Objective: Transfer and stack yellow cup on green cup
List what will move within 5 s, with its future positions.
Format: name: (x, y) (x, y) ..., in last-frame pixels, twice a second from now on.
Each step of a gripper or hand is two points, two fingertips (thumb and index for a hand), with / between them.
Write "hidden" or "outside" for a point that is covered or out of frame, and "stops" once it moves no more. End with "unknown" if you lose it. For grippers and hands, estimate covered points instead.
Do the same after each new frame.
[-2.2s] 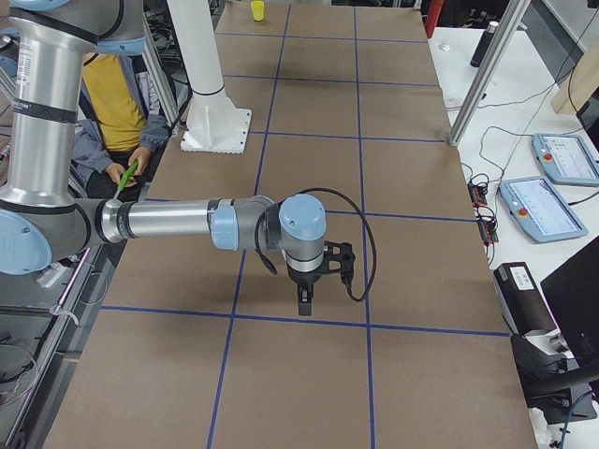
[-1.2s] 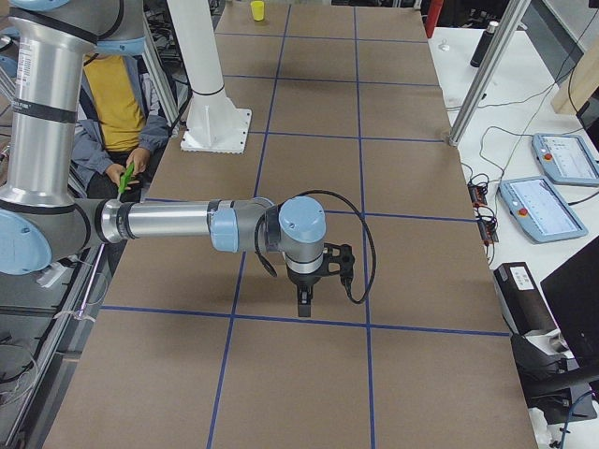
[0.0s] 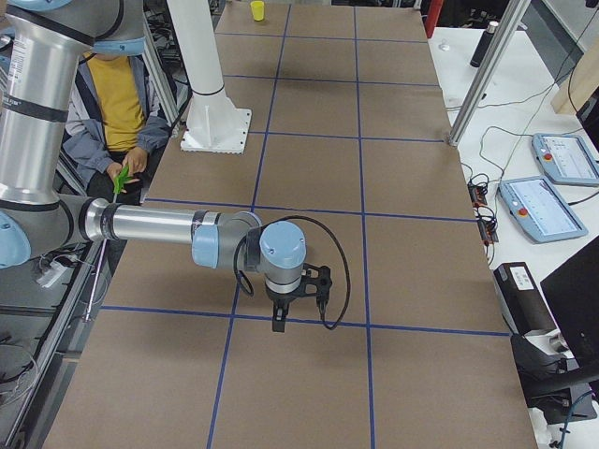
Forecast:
hand on the left: (123, 168)/(121, 183) (123, 170)/(121, 184) (123, 172)/(122, 185) (124, 171)/(122, 184) (125, 169)/(123, 184) (126, 168)/(123, 184) (127, 168)/(127, 185) (127, 168)/(131, 185) stops
hand on the right: (124, 164)/(127, 175) (124, 164)/(128, 174) (124, 164)/(128, 174) (124, 164)/(128, 174) (124, 165)/(129, 174) (124, 165)/(129, 174) (119, 129)/(120, 133) (112, 82)/(108, 80) (108, 62)/(102, 56) stops
robot's left gripper: outside outside outside outside outside outside (263, 1)/outside (259, 7)/(271, 4) (258, 7)/(269, 4) (255, 9)/(266, 6) (252, 10)/(262, 7)
robot's right gripper: (285, 290)/(281, 323) (278, 293)/(273, 327) (275, 296)/(270, 329) (273, 298)/(268, 331) stops

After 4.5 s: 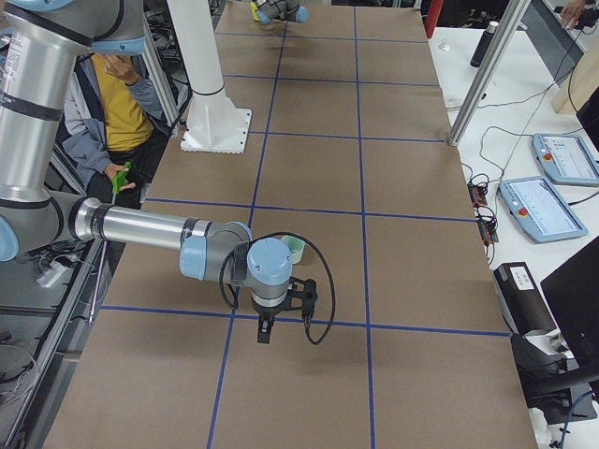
robot's left gripper: (255, 9)/(265, 7) (252, 10)/(262, 7) (251, 9)/(261, 5) (251, 8)/(260, 4) (251, 6)/(258, 4) outside outside outside outside outside outside
robot's right gripper: (271, 300)/(266, 333) (271, 300)/(266, 333) (271, 300)/(266, 333) (272, 299)/(267, 333) (272, 299)/(267, 333) (272, 299)/(267, 332) (272, 298)/(267, 331) (272, 297)/(267, 330) (272, 296)/(267, 330) (274, 295)/(269, 328) (282, 291)/(281, 324)

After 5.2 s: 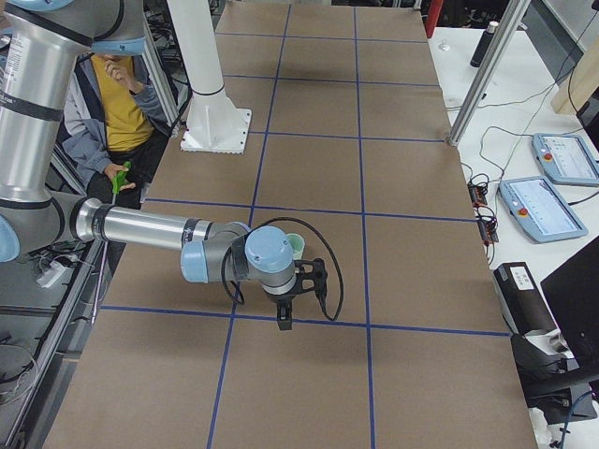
yellow cup: hidden hidden (369, 48) (353, 58) (342, 66) (335, 71) (332, 74) (328, 77) stops
hand on the right: (112, 63)/(105, 65) (115, 62)/(107, 64) (117, 61)/(110, 62) (123, 68)/(116, 70) (126, 70)/(119, 74) (129, 69)/(120, 74) (121, 65)/(112, 64) (115, 63)/(105, 58) (125, 78)/(115, 81) (127, 111)/(119, 115) (129, 144)/(123, 149)
robot's left gripper: outside outside (385, 37)/(375, 42) (357, 63)/(342, 68) (349, 71)/(334, 74) (346, 74)/(330, 79) (340, 76)/(323, 80) (337, 78)/(321, 81) stops
robot's right gripper: (287, 287)/(288, 320) (300, 275)/(308, 307) (318, 248)/(332, 277) (353, 186)/(369, 213) (365, 119)/(373, 145) (358, 85)/(361, 110) (345, 70)/(347, 93) (339, 68)/(340, 90) (333, 68)/(335, 89) (329, 72)/(331, 92) (327, 73)/(329, 93)

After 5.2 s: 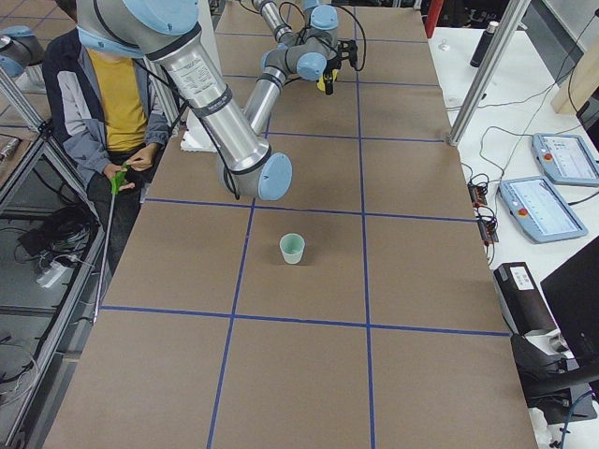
robot's right gripper: (327, 73)/(329, 93) (324, 77)/(326, 92) (321, 79)/(324, 93) (323, 81)/(325, 92) (324, 84)/(325, 88) (325, 84)/(325, 86) (327, 82)/(327, 84) (333, 80)/(333, 80) (334, 81)/(334, 81) (331, 76)/(334, 85) (327, 75)/(331, 89)

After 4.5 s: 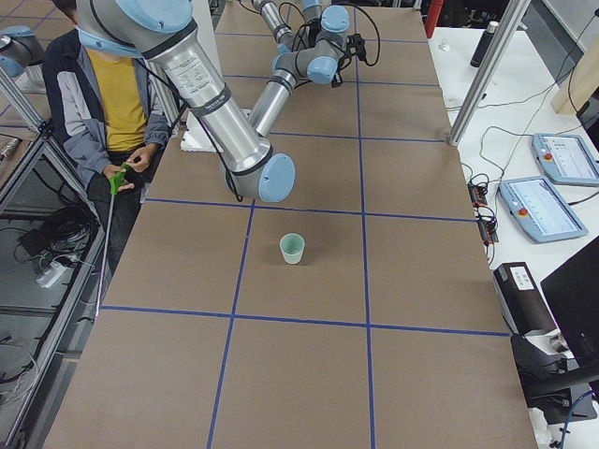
yellow cup: hidden hidden hidden hidden hidden hidden hidden hidden (348, 80) (366, 100) (383, 120)
robot's left gripper: (333, 77)/(317, 78) (333, 75)/(317, 77) (333, 75)/(317, 76) (333, 73)/(316, 75) (333, 73)/(316, 75) (333, 73)/(316, 75) (334, 72)/(314, 74) (335, 71)/(313, 73) (335, 72)/(313, 75) (341, 79)/(321, 81) (359, 74)/(346, 80)
robot's right gripper: (331, 75)/(334, 85) (327, 75)/(331, 89) (324, 73)/(328, 84) (322, 73)/(325, 82) (323, 75)/(324, 78) (322, 73)/(324, 76) (327, 73)/(327, 74) (332, 74)/(333, 75) (350, 83)/(350, 84) (379, 112)/(379, 112) (391, 134)/(391, 135)

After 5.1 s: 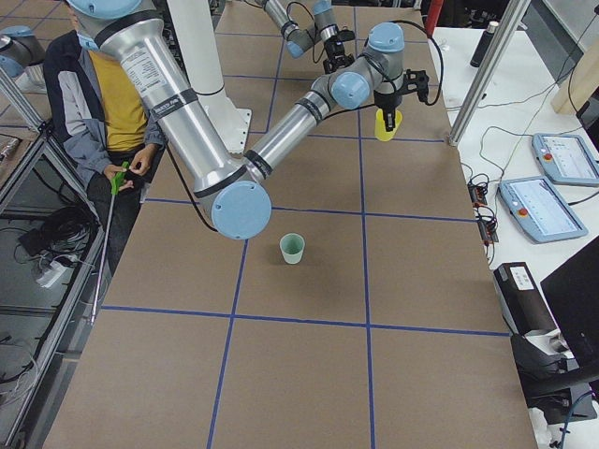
yellow cup: (387, 124) (375, 152) (363, 179) (340, 196) (317, 213) (300, 226) (297, 230) (294, 235) (293, 240) (292, 246) (292, 245)
hand on the right: (133, 165)/(131, 171) outside outside outside outside (121, 70)/(114, 74) (123, 65)/(116, 69) (125, 61)/(118, 65) (126, 85)/(119, 89) (127, 114)/(120, 118) (137, 150)/(131, 154)
robot's left gripper: (363, 70)/(351, 77) (369, 33)/(359, 45) outside/(352, 4) outside outside/(329, 0) stops
robot's right gripper: (391, 137)/(391, 138) (384, 157)/(384, 158) (367, 182)/(367, 183) (336, 202)/(336, 203) (309, 228)/(309, 229) (296, 233)/(296, 234) (292, 240)/(292, 241) (296, 239)/(296, 240) (296, 241)/(296, 242) (296, 243)/(296, 245) (301, 230)/(304, 251)

